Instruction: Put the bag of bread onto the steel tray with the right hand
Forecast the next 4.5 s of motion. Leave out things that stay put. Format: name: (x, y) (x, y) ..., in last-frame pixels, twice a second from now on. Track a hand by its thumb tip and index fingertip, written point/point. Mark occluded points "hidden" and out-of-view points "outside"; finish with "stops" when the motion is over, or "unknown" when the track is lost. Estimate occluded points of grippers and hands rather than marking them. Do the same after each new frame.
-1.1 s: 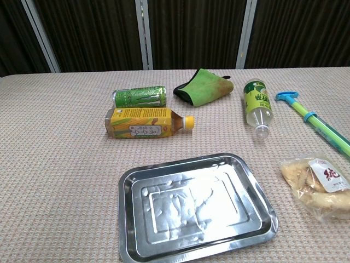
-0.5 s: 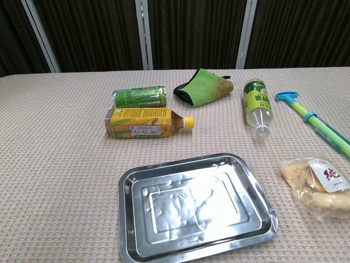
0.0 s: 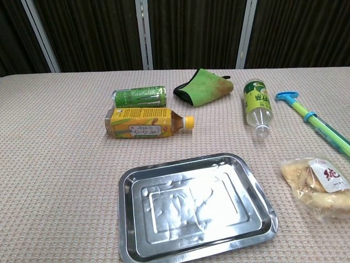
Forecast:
clear bag of bread: (321, 188) (321, 188) (321, 188) (321, 189) (323, 189) (329, 184) (272, 175) (200, 184) (180, 201) (180, 201)
right robot hand: outside outside outside (342, 219)/(283, 155) (329, 220)/(285, 178) (323, 206)/(305, 179) (263, 198)/(239, 168) (192, 209)/(161, 179) (222, 187)/(163, 126) (325, 130)/(286, 53)

